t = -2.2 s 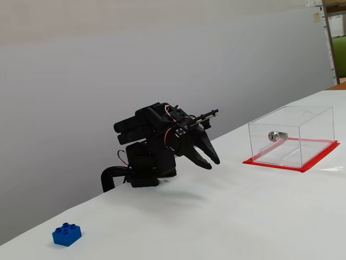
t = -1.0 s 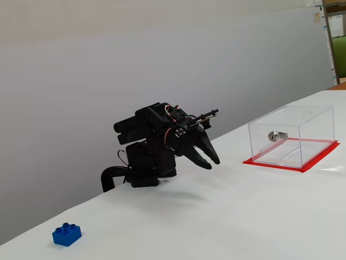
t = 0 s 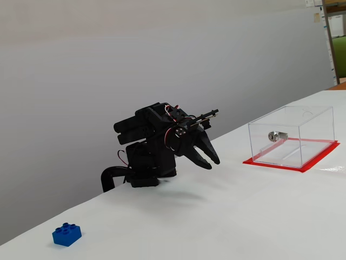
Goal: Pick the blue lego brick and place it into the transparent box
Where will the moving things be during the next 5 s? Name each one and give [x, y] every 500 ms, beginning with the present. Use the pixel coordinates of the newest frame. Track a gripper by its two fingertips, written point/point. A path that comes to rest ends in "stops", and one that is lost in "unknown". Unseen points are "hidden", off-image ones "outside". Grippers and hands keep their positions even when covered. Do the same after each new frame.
black gripper: [210, 168]/[218, 163] [210, 168]/[218, 163] [210, 168]/[218, 163] [210, 168]/[218, 163] [210, 168]/[218, 163] [210, 168]/[218, 163] [212, 169]/[220, 164] [216, 145]/[223, 141] [227, 108]/[234, 104] [244, 80]/[251, 77] [242, 78]/[249, 75]

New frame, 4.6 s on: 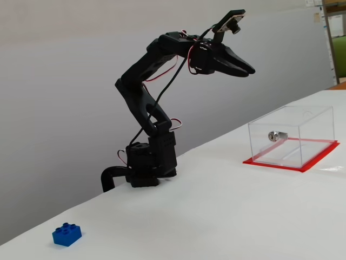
black gripper: [248, 75]/[254, 72] [240, 79]/[248, 75] [227, 87]/[238, 83] [189, 106]/[205, 101] [138, 123]/[158, 117] [84, 148]/[100, 140] [71, 170]/[88, 166] [61, 200]/[78, 199] [50, 225]/[66, 224] [47, 231]/[62, 231] [30, 225]/[59, 230]

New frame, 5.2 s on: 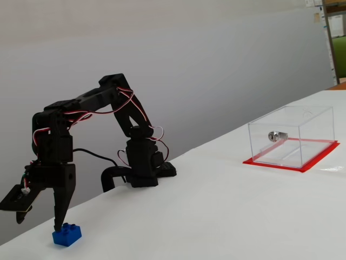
blue lego brick: [67, 235] [67, 235] [67, 235] [69, 235] [72, 235] [73, 234] [73, 234] [79, 217] [84, 200] [90, 183] [106, 156]
black gripper: [19, 223]/[57, 231] [28, 230]/[66, 237] [36, 237]/[75, 243] [44, 239]/[75, 243] [51, 242]/[76, 244] [57, 244]/[76, 244] [57, 243]/[76, 244] [61, 225]/[83, 224] [66, 207]/[90, 205] [71, 188]/[98, 185] [88, 158]/[116, 154]

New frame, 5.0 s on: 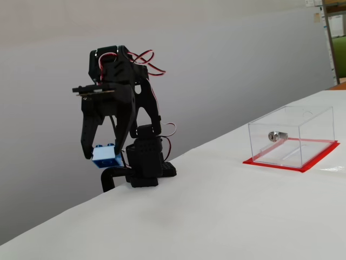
blue lego brick: [106, 156] [137, 122] [184, 85] [241, 64] [256, 62] [263, 68] [273, 78] [281, 84] [282, 86] [281, 143] [283, 144]
black gripper: [88, 158]/[116, 154] [121, 120]/[150, 115] [175, 79]/[198, 75] [244, 55]/[253, 53] [263, 54]/[266, 52] [271, 62]/[272, 60] [282, 72]/[283, 70] [290, 80]/[292, 77] [291, 81]/[293, 79] [285, 80]/[295, 80] [283, 76]/[293, 76]

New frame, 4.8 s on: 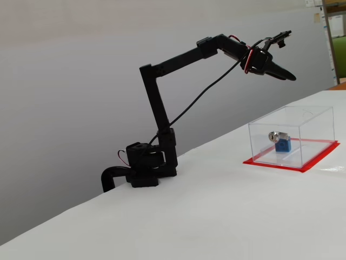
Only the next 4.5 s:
black gripper: [285, 80]/[295, 80] [281, 71]/[289, 70] [259, 55]/[263, 53] [234, 35]/[236, 33] [220, 60]/[221, 58] [212, 97]/[214, 96] [216, 125]/[218, 124] [220, 145]/[222, 144] [214, 164]/[217, 162] [213, 166]/[216, 165]

